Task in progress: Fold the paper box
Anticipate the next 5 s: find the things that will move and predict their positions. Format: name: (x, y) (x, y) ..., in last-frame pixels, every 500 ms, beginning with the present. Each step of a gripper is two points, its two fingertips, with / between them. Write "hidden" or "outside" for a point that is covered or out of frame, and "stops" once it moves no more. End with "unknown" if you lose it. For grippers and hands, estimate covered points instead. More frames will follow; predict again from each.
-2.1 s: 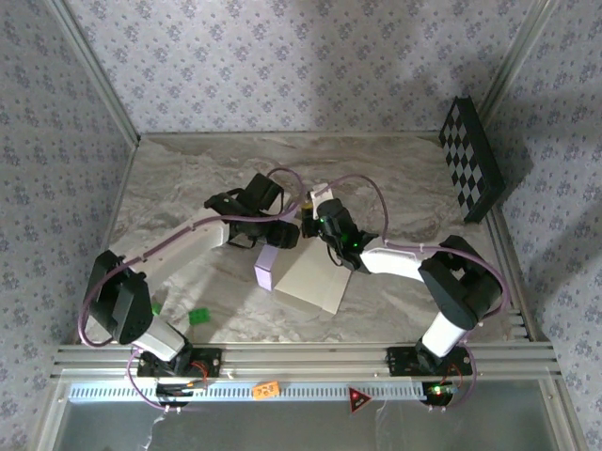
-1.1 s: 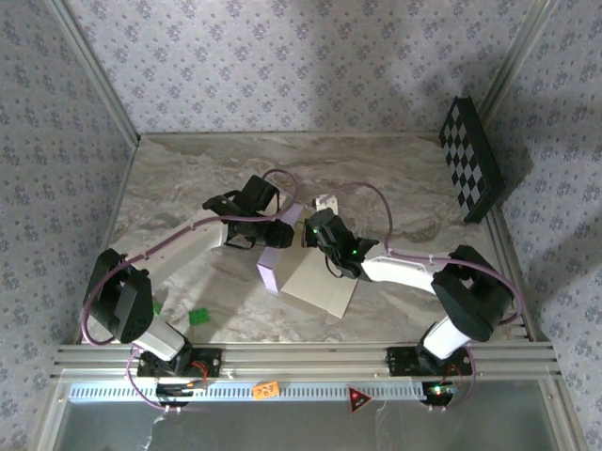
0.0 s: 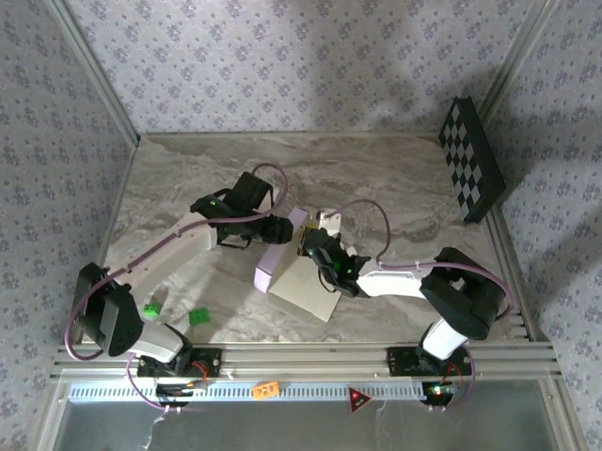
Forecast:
lilac paper box: (305, 266) (306, 267) (307, 268) (308, 271) (308, 277) (308, 282) stops
robot's left gripper: (269, 232)/(287, 234) (276, 208)/(302, 208) (285, 218)/(311, 218) (287, 220)/(306, 221) (286, 221)/(304, 223) (287, 229)/(303, 232) (288, 233)/(304, 237) (286, 229)/(308, 235) (265, 235)/(282, 237) (266, 238)/(277, 239) (269, 238)/(279, 239)
robot's right gripper: (310, 229)/(310, 229) (310, 229)/(310, 229) (310, 228)/(310, 229) (309, 231)/(312, 231) (316, 231)/(328, 230) (339, 235)/(351, 230) (331, 226)/(338, 218) (314, 234)/(318, 225) (306, 235)/(309, 226) (293, 240)/(295, 231) (290, 240)/(290, 234)

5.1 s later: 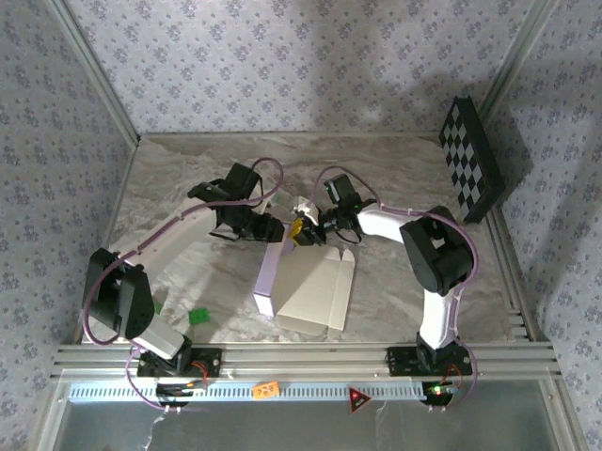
lilac paper box: (304, 284) (302, 283) (295, 285) (294, 285) (294, 285) (297, 285) (294, 284) (306, 281) (319, 276) (322, 275) (313, 276)
robot's left gripper: (269, 238)/(280, 238) (267, 235)/(282, 235) (269, 236)/(284, 236) (270, 238)/(284, 238) (270, 241)/(285, 241) (270, 242)/(284, 243) (268, 241)/(283, 242) (255, 225)/(276, 225) (246, 237)/(266, 235) (251, 243)/(269, 241) (261, 251)/(279, 250)
robot's right gripper: (289, 239)/(289, 235) (286, 236)/(286, 236) (292, 234)/(292, 234) (294, 237)/(295, 236) (293, 245)/(302, 237) (287, 244)/(291, 239) (288, 243)/(289, 242) (300, 240)/(301, 239) (333, 252)/(334, 251) (335, 249)/(338, 243) (314, 219)/(322, 209)

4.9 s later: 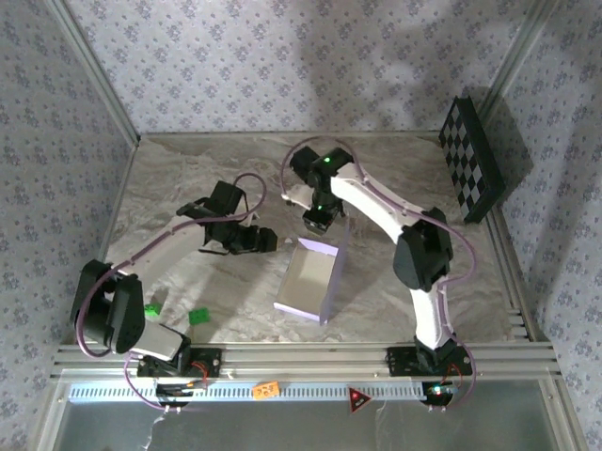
lilac paper box: (313, 276) (313, 276) (321, 274) (328, 271) (336, 269) (336, 266) (336, 263) (338, 260) (336, 255) (306, 232) (299, 226)
robot's left gripper: (257, 249)/(275, 248) (283, 232)/(298, 239) (309, 228)/(313, 245) (321, 237)/(322, 249) (319, 244)/(319, 246) (313, 240)/(316, 249) (318, 236)/(325, 248) (316, 241)/(318, 244) (311, 238)/(313, 240) (261, 234)/(269, 236) (262, 243)/(279, 247)
robot's right gripper: (318, 230)/(325, 220) (318, 210)/(329, 201) (343, 210)/(356, 201) (348, 212)/(360, 204) (348, 212)/(360, 204) (348, 212)/(359, 205) (347, 214)/(359, 207) (349, 217)/(360, 210) stops

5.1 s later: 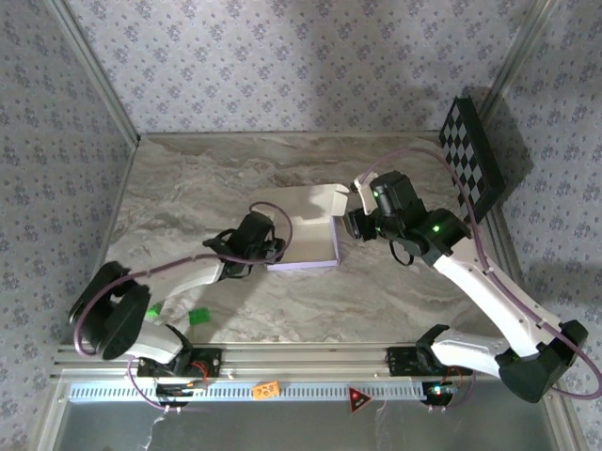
lilac paper box: (299, 226) (299, 226) (299, 226) (299, 226) (299, 226) (301, 223) (302, 217) (303, 211) (306, 205) (307, 210) (307, 219)
robot's left gripper: (260, 241)/(278, 244) (227, 224)/(258, 227) (234, 217)/(260, 226) (241, 200)/(263, 209) (249, 202)/(259, 206) (254, 204)/(257, 205) (261, 198)/(263, 198) (265, 190)/(266, 190) (268, 182)/(269, 182) (267, 189)/(268, 189) (272, 201)/(273, 201)
robot's right gripper: (349, 218)/(363, 212) (358, 211)/(373, 206) (348, 215)/(363, 203) (336, 199)/(346, 188) (338, 202)/(342, 197) (341, 199)/(342, 198) (343, 193)/(346, 192) (340, 192)/(342, 192) (338, 189)/(340, 190) (337, 194)/(338, 195) (339, 205)/(340, 205)

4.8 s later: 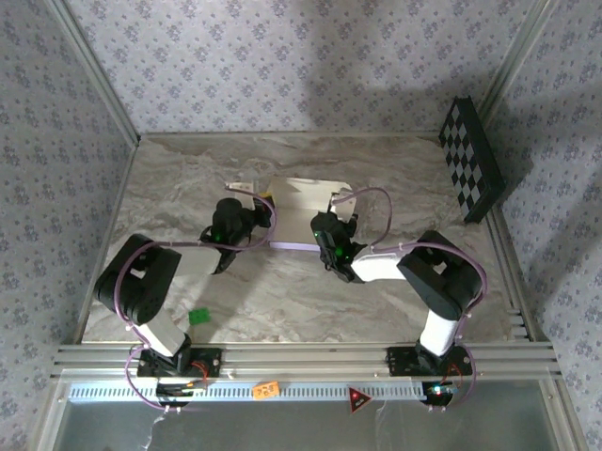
lilac paper box: (309, 214) (305, 225) (299, 226) (296, 227) (296, 227) (296, 227) stops
robot's left gripper: (271, 195)/(272, 196) (272, 219)/(274, 219) (254, 223)/(271, 226) (229, 217)/(254, 219) (261, 212)/(276, 215) (264, 218)/(278, 220) (264, 222)/(278, 223) (264, 233)/(278, 234) (264, 236)/(278, 236) (264, 243)/(277, 243) (267, 227)/(281, 227)
robot's right gripper: (338, 201)/(339, 201) (337, 220)/(339, 220) (330, 231)/(333, 232) (327, 231)/(333, 231) (323, 232)/(336, 231) (320, 239)/(337, 237) (318, 237)/(334, 234) (313, 228)/(327, 227) (307, 239)/(320, 239) (309, 244)/(320, 244) (308, 233)/(319, 233)

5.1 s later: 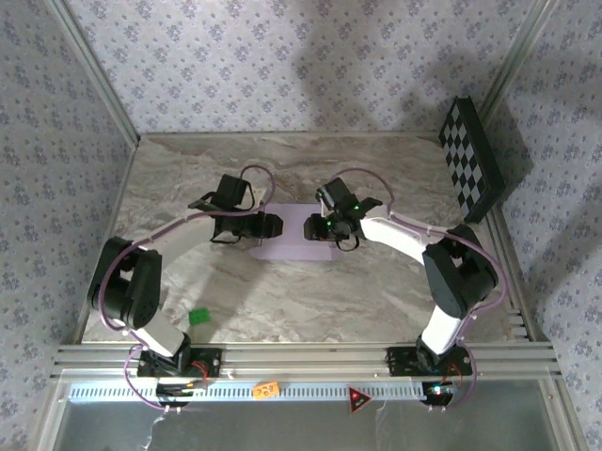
lilac paper box: (296, 232) (294, 232) (294, 246) (293, 260) (294, 260) (293, 270) (294, 280) stops
robot's left gripper: (268, 229)/(281, 229) (268, 237)/(281, 236) (259, 266)/(272, 265) (248, 248)/(263, 245) (256, 255)/(268, 251) (256, 264)/(265, 261) (252, 287)/(265, 284) (253, 248)/(271, 249) (271, 249)/(283, 253) (272, 250)/(279, 252) (274, 249)/(277, 250)
robot's right gripper: (308, 233)/(320, 234) (310, 238)/(321, 238) (307, 264)/(319, 264) (319, 240)/(333, 241) (318, 249)/(330, 250) (319, 249)/(323, 250) (314, 262)/(325, 262) (315, 254)/(327, 253) (323, 251)/(335, 247) stops

